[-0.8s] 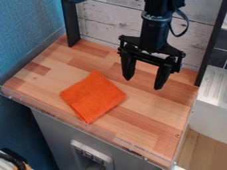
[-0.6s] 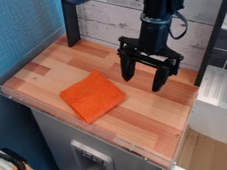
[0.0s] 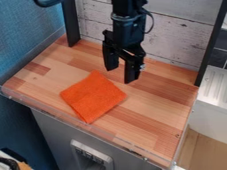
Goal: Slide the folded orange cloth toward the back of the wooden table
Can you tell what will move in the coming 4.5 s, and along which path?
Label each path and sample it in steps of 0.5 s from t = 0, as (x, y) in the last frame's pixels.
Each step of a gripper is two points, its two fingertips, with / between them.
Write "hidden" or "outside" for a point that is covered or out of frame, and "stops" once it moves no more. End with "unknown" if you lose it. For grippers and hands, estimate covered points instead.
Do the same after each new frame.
folded orange cloth: (93, 96) (93, 96) (93, 96) (93, 96) (93, 96) (93, 96) (92, 96) (91, 94) (88, 83) (85, 72)
black robot gripper: (111, 69)/(130, 82) (105, 62)/(116, 75) (97, 60)/(103, 75) (97, 67)/(100, 74) (97, 79)/(98, 84) (98, 88)/(99, 92) (97, 91)/(99, 95) (96, 92)/(97, 95) (93, 80)/(94, 83) (89, 68)/(91, 71)

